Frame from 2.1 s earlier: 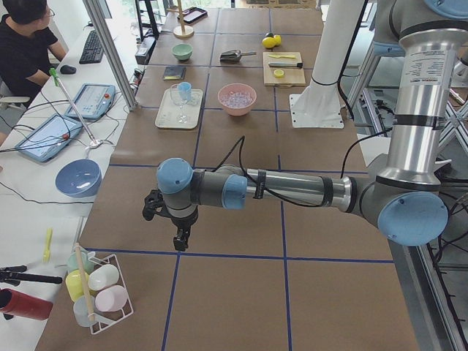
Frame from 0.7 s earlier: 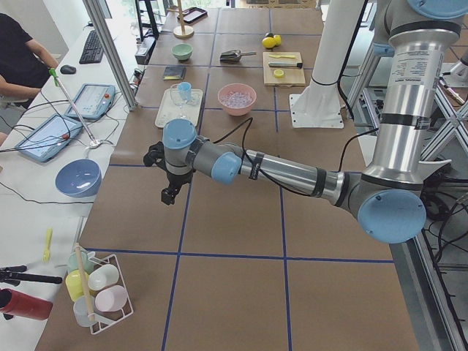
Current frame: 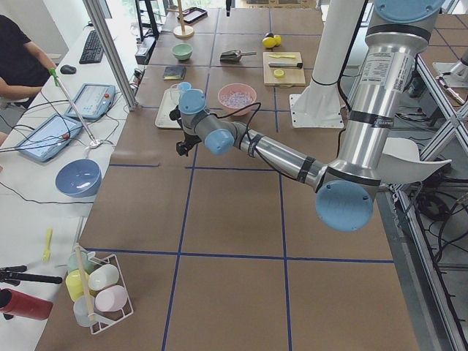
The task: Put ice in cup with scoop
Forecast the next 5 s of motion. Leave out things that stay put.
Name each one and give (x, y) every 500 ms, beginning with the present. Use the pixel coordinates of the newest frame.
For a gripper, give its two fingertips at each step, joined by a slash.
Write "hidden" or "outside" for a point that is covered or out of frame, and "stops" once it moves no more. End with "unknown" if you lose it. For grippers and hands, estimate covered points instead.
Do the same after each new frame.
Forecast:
metal scoop: (234, 56) (234, 56) (234, 56) (234, 56) (234, 56) (234, 56) (231, 52) (226, 46) (221, 41) (218, 39) (217, 38)
robot's left gripper: (187, 154)/(206, 143) (200, 142)/(218, 133) (203, 133)/(222, 126) stops
robot's right gripper: (229, 18)/(230, 13) (234, 27)/(235, 22) (245, 44)/(246, 38) (249, 56)/(250, 49) (248, 60)/(249, 53) (249, 59)/(249, 57) (248, 54)/(249, 53) (242, 46)/(242, 45) (236, 43)/(235, 42) (234, 43)/(233, 42) (227, 40)/(225, 38)

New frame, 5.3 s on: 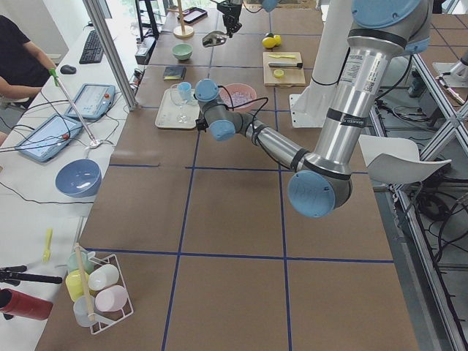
metal scoop: (216, 38) (220, 42) (225, 47) (229, 52) (232, 57) (235, 63) (237, 70) (239, 74) (240, 77) (240, 80) (239, 82)
robot's left gripper: (206, 130)/(224, 124) (208, 123)/(227, 119) (219, 118)/(237, 117) (224, 120)/(241, 119) (225, 120)/(242, 119) (225, 120)/(242, 119) (225, 118)/(242, 118) (225, 117)/(241, 116) stops
robot's right gripper: (230, 38)/(228, 37) (236, 35)/(233, 33) (237, 36)/(234, 35) (238, 41)/(235, 40) (238, 44)/(235, 43) (242, 45)/(239, 44) (242, 50)/(239, 49) (243, 51)/(239, 51) (242, 53)/(239, 53) (243, 55)/(239, 56) (242, 60)/(238, 60)

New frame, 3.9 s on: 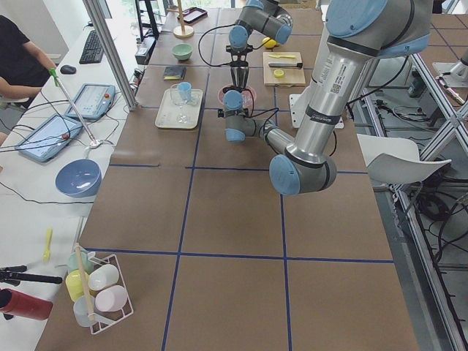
metal scoop: (240, 77) (240, 79) (239, 82) (239, 85) (239, 87) (239, 89) (238, 90) (236, 89) (235, 86) (233, 82) (230, 78)
robot's right gripper: (242, 53)/(239, 53) (243, 55)/(239, 55) (242, 59)/(238, 59) (241, 62)/(238, 62) (242, 65)/(238, 66) (241, 70)/(237, 70) (239, 75)/(235, 75) (238, 79)/(234, 79) (236, 80)/(233, 80) (236, 81)/(232, 81) (234, 77)/(230, 77)

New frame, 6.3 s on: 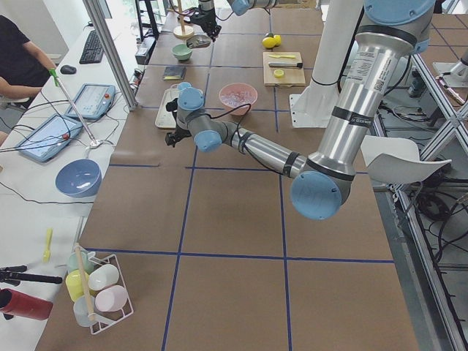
metal scoop: (200, 41) (198, 49) (197, 55) (196, 59) (195, 63) (195, 64) (195, 63) (195, 62) (195, 56) (197, 47) (200, 39)
robot's left gripper: (174, 145)/(193, 139) (162, 165)/(182, 154) (165, 178)/(185, 165) (164, 179)/(184, 166) (163, 178)/(184, 165) (163, 177)/(184, 165) (163, 177)/(184, 164) (163, 176)/(183, 163) (164, 175)/(185, 162) (165, 175)/(185, 162) (166, 178)/(186, 165)
robot's right gripper: (215, 42)/(212, 41) (214, 48)/(211, 46) (215, 51)/(212, 50) (213, 55)/(211, 53) (214, 53)/(211, 51) (214, 51)/(211, 49) (214, 48)/(211, 46) (214, 46)/(211, 44) (213, 46)/(211, 44) (213, 39)/(210, 38) (219, 29)/(217, 27)

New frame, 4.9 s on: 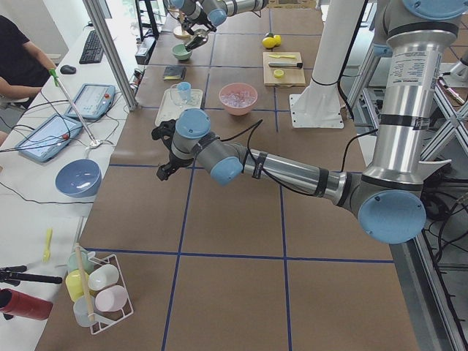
metal scoop: (197, 39) (208, 35) (219, 31) (229, 31) (232, 44) (233, 48) (235, 51) stops
robot's left gripper: (166, 177)/(186, 164) (166, 181)/(186, 167) (167, 182)/(186, 168) (167, 183)/(187, 169) (168, 184)/(188, 170) (168, 184)/(188, 170) (167, 182)/(187, 169) (167, 182)/(187, 168) (167, 188)/(187, 174) (175, 211)/(192, 192) (183, 237)/(198, 216)
robot's right gripper: (216, 32)/(214, 30) (226, 22)/(225, 20) (242, 26)/(241, 24) (248, 35)/(248, 33) (249, 50)/(249, 48) (251, 54)/(251, 52) (252, 55)/(252, 53) (250, 56)/(250, 49) (236, 40)/(237, 33) (228, 23)/(227, 16) (230, 13)/(228, 7)

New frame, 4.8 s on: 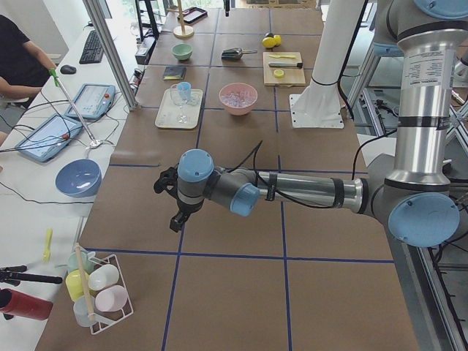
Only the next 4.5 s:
robot's left gripper: (179, 227)/(195, 207) (187, 239)/(202, 217) (198, 242)/(210, 219) (203, 252)/(212, 227) (201, 253)/(207, 226) stops
robot's right gripper: (228, 18)/(227, 11) (231, 11)/(228, 5) (229, 10)/(227, 4) (230, 8)/(229, 3) (231, 9)/(231, 3) (232, 7)/(231, 2) (231, 4)/outside stops

